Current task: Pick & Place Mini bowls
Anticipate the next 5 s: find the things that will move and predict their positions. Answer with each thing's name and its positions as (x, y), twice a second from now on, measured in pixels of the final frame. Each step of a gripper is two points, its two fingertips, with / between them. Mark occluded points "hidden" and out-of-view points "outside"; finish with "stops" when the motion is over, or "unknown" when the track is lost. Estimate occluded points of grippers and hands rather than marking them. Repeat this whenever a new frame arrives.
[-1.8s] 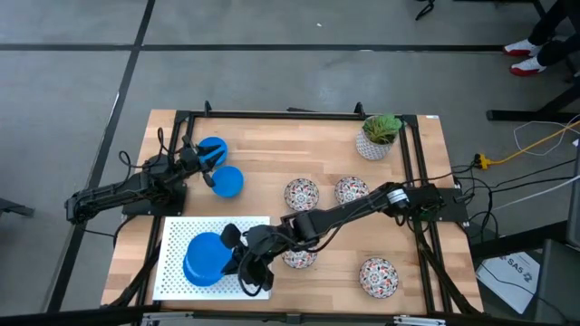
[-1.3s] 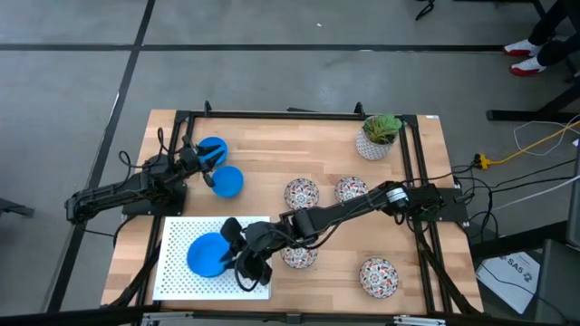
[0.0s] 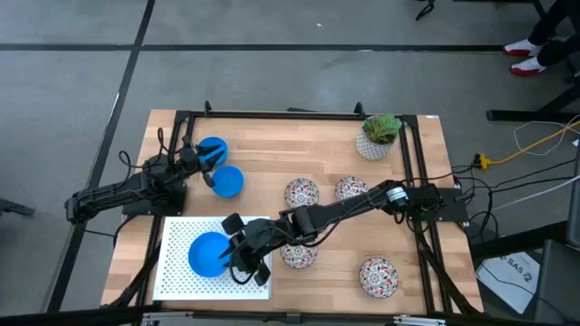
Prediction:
robot's right gripper: (223, 264)/(219, 257) (220, 256)/(217, 249) (221, 241)/(218, 233) (227, 231)/(224, 223) (241, 219)/(238, 211) (255, 206)/(253, 198) (254, 176)/(253, 169) (252, 152)/(253, 147) (272, 166)/(272, 160) (295, 176)/(295, 171) (317, 165)/(318, 159)

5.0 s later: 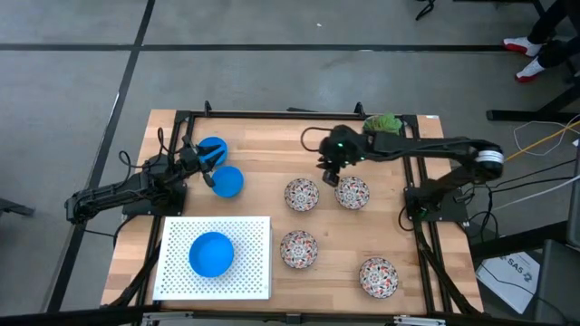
robot's left gripper: (222, 146)/(225, 151) (222, 146)/(225, 151) (222, 146)/(225, 151) (219, 142)/(220, 146) (218, 139)/(218, 143) (228, 136)/(230, 140) (231, 137)/(233, 142) (230, 143)/(233, 148) (218, 151)/(221, 155) (214, 155)/(219, 159) (222, 154)/(229, 159)
robot's right gripper: (317, 165)/(318, 159) (320, 157)/(322, 153) (320, 157)/(323, 152) (326, 167)/(327, 162) (335, 176)/(336, 171) (347, 180)/(348, 175) (352, 179)/(353, 174) (357, 182)/(358, 176) stops

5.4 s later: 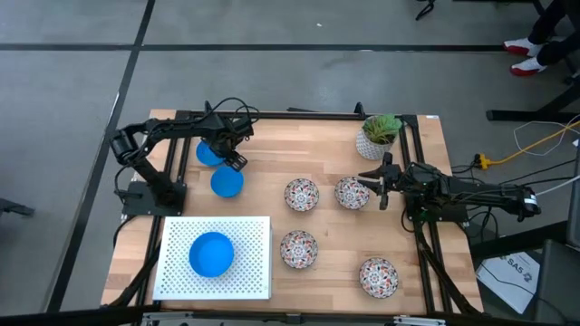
blue mini bowl: (212, 151) (214, 149) (220, 138) (226, 123) (229, 105) (235, 95) (241, 128) (231, 173) (214, 209) (206, 233) (203, 241)
robot's left gripper: (223, 156)/(229, 161) (225, 156)/(225, 157) (231, 153)/(231, 153) (234, 132)/(234, 132) (236, 106)/(236, 106) (236, 110)/(236, 110) (240, 146)/(240, 146) (215, 194)/(215, 194) (193, 224)/(193, 224) (185, 251)/(184, 251) (181, 263)/(181, 263)

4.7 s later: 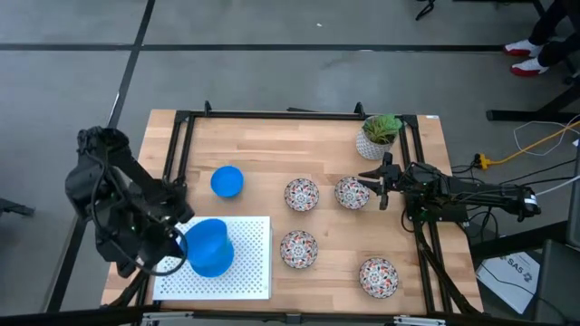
robot's left gripper: (184, 256)/(183, 256) (181, 253)/(181, 254) (189, 258)/(188, 258) (189, 259)/(189, 259) (186, 254)/(186, 254) (186, 257)/(185, 258) (191, 256)/(190, 256) (193, 254)/(186, 259) (191, 256)/(188, 259) (192, 262)/(192, 262) (202, 242)/(202, 242)

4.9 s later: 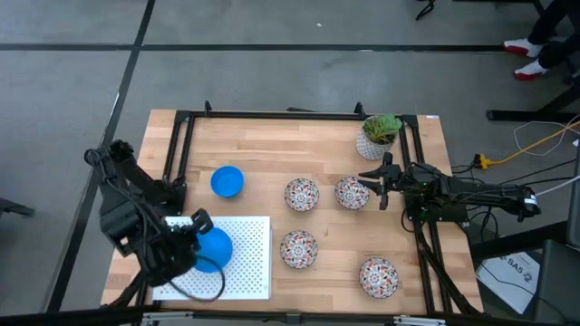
robot's left gripper: (200, 247)/(200, 247) (208, 211)/(208, 212) (222, 172)/(222, 172) (236, 145)/(236, 146) (237, 140)/(239, 143) (229, 141)/(233, 148) (221, 160)/(223, 166) (219, 173)/(216, 179) (218, 184)/(214, 189) (217, 186)/(214, 190) (223, 182)/(220, 186)

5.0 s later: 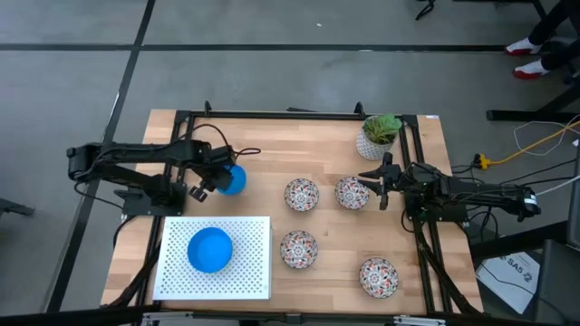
blue mini bowl: (230, 179) (230, 180) (233, 178) (236, 175) (237, 171) (239, 177) (243, 187) (243, 187) (244, 187) (245, 186) (240, 179)
robot's left gripper: (223, 182)/(220, 186) (218, 186)/(214, 191) (220, 184)/(216, 188) (226, 184)/(225, 186) (232, 182)/(232, 182) (237, 168)/(237, 168) (235, 171)/(235, 171) (228, 184)/(225, 190) (234, 185)/(228, 193) (237, 188)/(231, 194) (235, 192)/(235, 192)

